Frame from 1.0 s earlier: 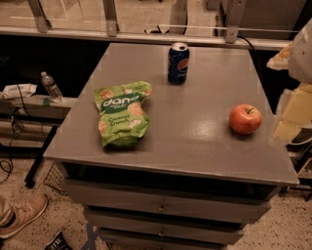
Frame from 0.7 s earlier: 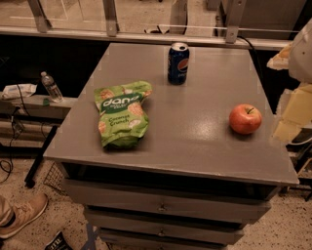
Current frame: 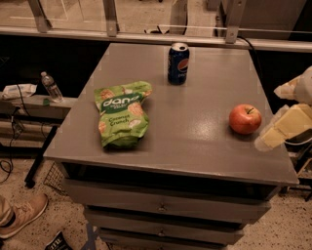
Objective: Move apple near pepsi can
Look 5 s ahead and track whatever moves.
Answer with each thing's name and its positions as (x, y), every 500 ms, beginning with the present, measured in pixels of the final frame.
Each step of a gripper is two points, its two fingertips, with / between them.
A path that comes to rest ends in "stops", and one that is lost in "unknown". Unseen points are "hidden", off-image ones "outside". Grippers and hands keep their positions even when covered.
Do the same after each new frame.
red apple: (245, 119) (245, 119) (245, 119) (245, 119) (245, 119) (246, 116) (254, 110) (250, 105) (246, 101) (233, 83) (215, 73)
robot gripper: (258, 146)/(275, 91) (253, 147)/(279, 104) (248, 142)/(279, 105) (240, 137)/(270, 103) (232, 132)/(255, 102) (232, 125)/(246, 105) (240, 118)/(254, 100) (236, 113)/(251, 95) (233, 108)/(247, 90) (221, 91)/(233, 73) (205, 80)/(215, 64)

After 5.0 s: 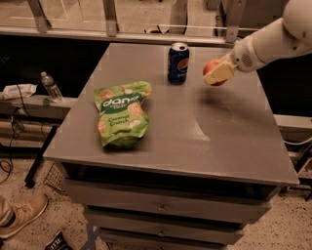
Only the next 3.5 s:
red apple: (215, 73) (204, 74) (197, 76) (196, 77) (195, 78) stops
robot gripper: (205, 80)/(215, 64) (194, 81)/(204, 66) (186, 83)/(196, 67) (186, 83)/(196, 68) (185, 84)/(195, 69) (187, 86)/(198, 68) (189, 87)/(201, 68) (190, 88)/(203, 67)

